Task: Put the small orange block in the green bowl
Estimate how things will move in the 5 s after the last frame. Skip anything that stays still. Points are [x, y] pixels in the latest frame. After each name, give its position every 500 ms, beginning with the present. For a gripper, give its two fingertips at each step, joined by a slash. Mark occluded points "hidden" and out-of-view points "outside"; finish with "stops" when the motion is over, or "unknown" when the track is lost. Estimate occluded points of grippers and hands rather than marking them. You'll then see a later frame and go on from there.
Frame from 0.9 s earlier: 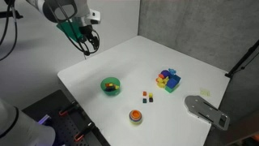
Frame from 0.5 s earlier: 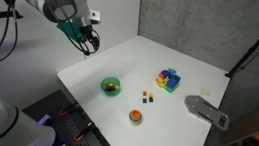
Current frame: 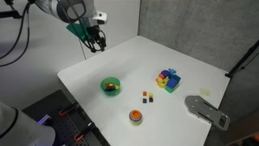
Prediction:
gripper: [103, 51]/[94, 44] [117, 55]/[109, 49] [129, 68]/[121, 62] [137, 76]/[129, 70] [140, 76]/[132, 70] [141, 83]/[134, 77] [145, 91]/[138, 85] [147, 94]/[141, 87] [146, 96]/[141, 90] [144, 93]/[142, 91] [137, 81]/[135, 79]

